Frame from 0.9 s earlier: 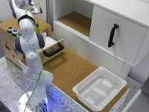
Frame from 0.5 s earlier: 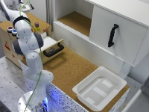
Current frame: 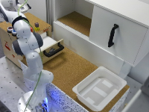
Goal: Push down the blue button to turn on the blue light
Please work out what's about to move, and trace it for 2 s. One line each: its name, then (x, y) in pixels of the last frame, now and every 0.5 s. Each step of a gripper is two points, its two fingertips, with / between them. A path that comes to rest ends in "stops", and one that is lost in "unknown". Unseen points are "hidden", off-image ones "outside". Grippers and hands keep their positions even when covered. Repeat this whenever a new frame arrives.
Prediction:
gripper: (15, 16)/(7, 19) (14, 19)/(9, 20) (14, 22)/(13, 22) (14, 26)/(14, 26) (13, 24)/(13, 24)

